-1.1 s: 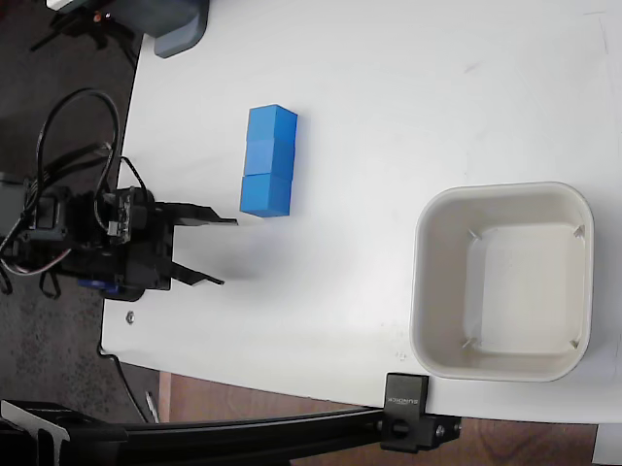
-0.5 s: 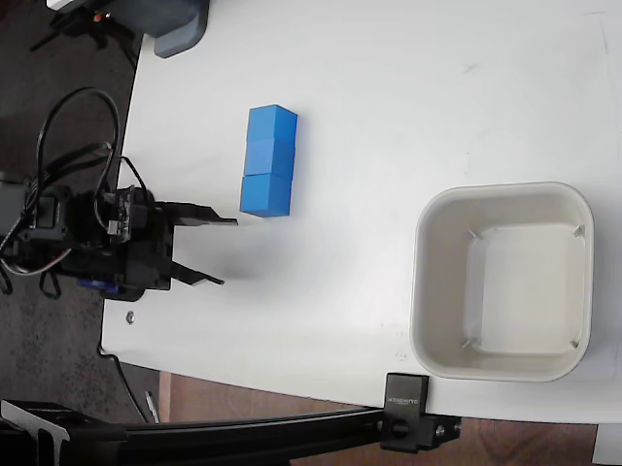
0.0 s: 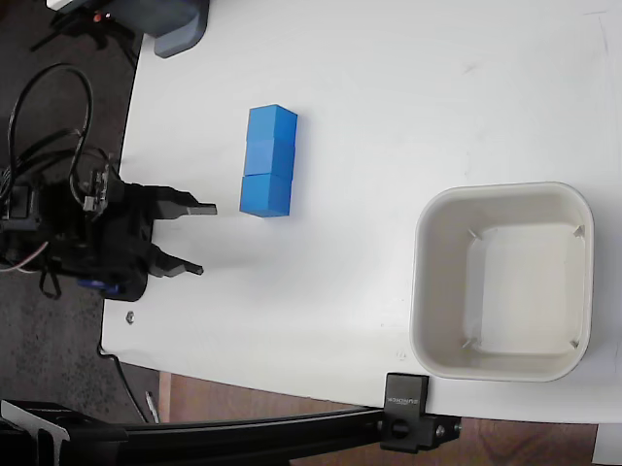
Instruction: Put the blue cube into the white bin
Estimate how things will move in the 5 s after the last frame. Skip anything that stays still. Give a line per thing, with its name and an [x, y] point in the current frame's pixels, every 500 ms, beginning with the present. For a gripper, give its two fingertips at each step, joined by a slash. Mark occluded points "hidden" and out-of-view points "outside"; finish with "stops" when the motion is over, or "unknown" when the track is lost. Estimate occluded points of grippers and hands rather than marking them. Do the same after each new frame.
blue cube: [265, 195] [265, 195] [265, 195] [265, 195] [265, 195] [265, 195] [256, 196] [238, 199] [237, 212] [310, 240] [418, 256]
black gripper: [217, 209]/[202, 271] [196, 210]/[192, 250] [210, 201]/[220, 210] [231, 197]/[242, 199] [259, 189]/[266, 188] [275, 192]/[278, 189] [269, 195]/[271, 197] [249, 195]/[251, 207] [243, 195]/[248, 233] [306, 203]/[317, 278] [385, 218]/[393, 286]

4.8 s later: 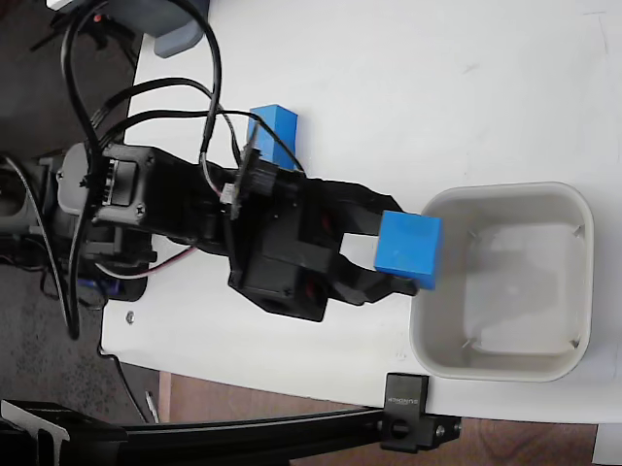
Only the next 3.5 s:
blue cube: [408, 249] [438, 268] [468, 286] [492, 300] stops
black gripper: [406, 218]/[417, 287] [344, 217]/[344, 284] [281, 215]/[272, 280] [232, 214]/[214, 278] [235, 219]/[217, 280] [237, 220]/[219, 280] [237, 216]/[220, 275] [237, 214]/[221, 273]

